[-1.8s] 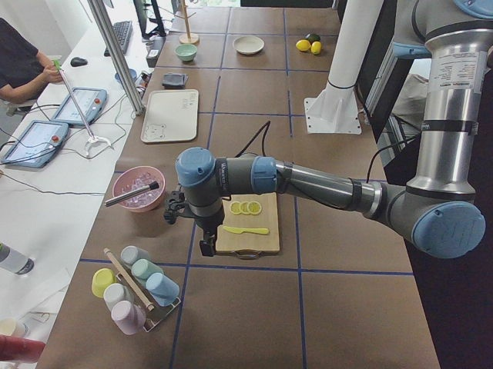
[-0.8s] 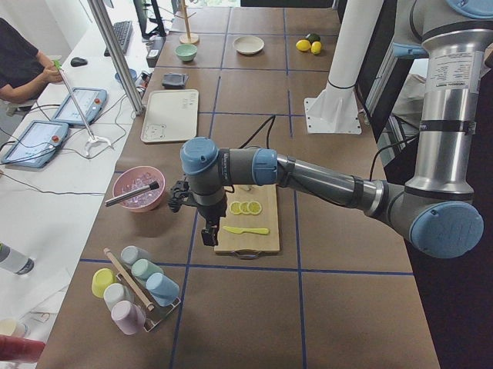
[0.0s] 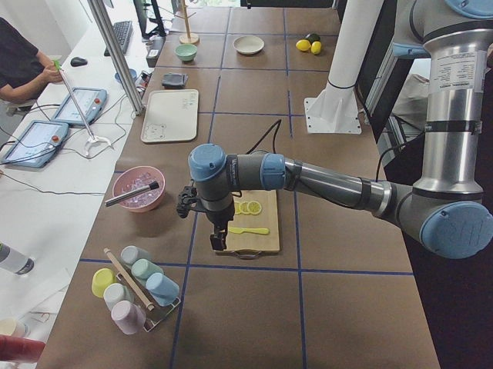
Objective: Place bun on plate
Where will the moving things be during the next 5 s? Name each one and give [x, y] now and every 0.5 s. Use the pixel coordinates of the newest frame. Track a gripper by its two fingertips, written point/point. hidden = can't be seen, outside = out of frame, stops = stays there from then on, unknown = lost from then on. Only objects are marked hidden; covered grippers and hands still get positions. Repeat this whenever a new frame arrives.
cream round plate: [249, 45] [249, 45] [249, 45] [249, 45] [249, 45] [249, 45] [249, 45] [244, 46] [242, 57] [241, 76] [241, 94]
robot's left gripper: [223, 248]/[230, 221] [231, 245]/[237, 219] [229, 243]/[236, 217] [226, 241]/[234, 215] [226, 241]/[233, 215] [225, 239]/[232, 214] [224, 238]/[231, 213] [224, 237]/[231, 212] [223, 237]/[231, 211] [224, 240]/[232, 214] [225, 242]/[232, 216]
robot's right gripper: [251, 9]/[251, 5] [251, 25]/[252, 19] [251, 32]/[253, 27] [250, 36]/[252, 31] [247, 39]/[250, 34] [248, 40]/[250, 35] [248, 40]/[250, 37] [248, 38]/[248, 38] [242, 38]/[242, 38] [240, 60]/[240, 60] [246, 86]/[246, 86]

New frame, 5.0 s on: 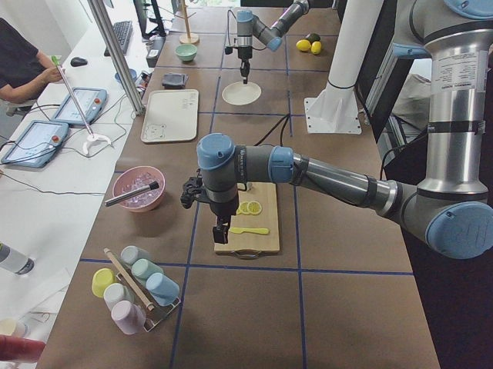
cream round plate: [241, 93] [244, 102] [246, 110] stops
small white bun: [246, 184] [246, 184] [246, 184] [246, 184] [246, 184] [246, 184] [246, 184] [246, 184] [247, 169] [247, 142] [247, 114]
robot's left gripper: [225, 242]/[232, 216] [224, 241]/[232, 216] [225, 240]/[233, 215] [223, 217]/[235, 196] [233, 191]/[245, 176] [236, 188]/[247, 174] [239, 191]/[250, 178] [240, 190]/[248, 180] [242, 182]/[244, 179] [239, 149]/[240, 147] [244, 117]/[245, 115]
robot's right gripper: [246, 85]/[246, 84] [248, 97]/[249, 96] [249, 97]/[249, 97] [239, 71]/[245, 67] [241, 48]/[245, 44] stops

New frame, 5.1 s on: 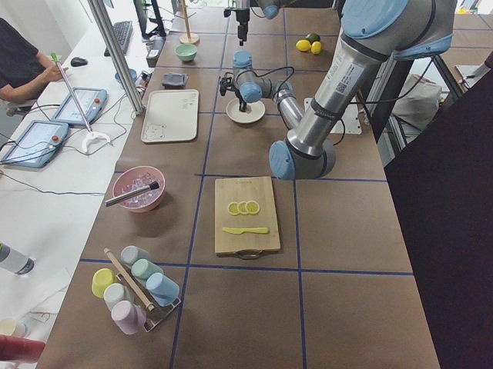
robot's left gripper: [244, 113]/[244, 111] [244, 109]/[244, 107] [246, 113]/[246, 110] [246, 115]/[247, 106] [246, 113]/[247, 101] [241, 110]/[243, 97] [232, 127]/[238, 113] [218, 176]/[229, 160] [200, 236]/[217, 215] [202, 253]/[217, 229] [211, 258]/[224, 234]
robot's right gripper: [243, 46]/[246, 42] [241, 42]/[245, 38] [240, 42]/[244, 38] [241, 42]/[245, 38] [241, 42]/[245, 38] [240, 41]/[244, 37] [238, 27]/[242, 23] [244, 11]/[245, 5] [249, 3]/outside stops

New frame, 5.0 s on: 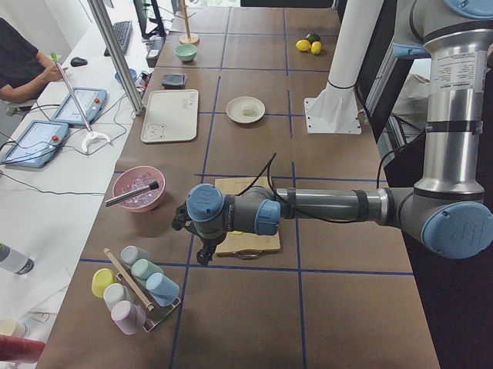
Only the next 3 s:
robot's left gripper: [210, 258]/[224, 234] [219, 261]/[233, 236] [220, 264]/[234, 240] [222, 267]/[235, 243] [224, 268]/[235, 242] [221, 263]/[230, 236] [220, 260]/[229, 233]

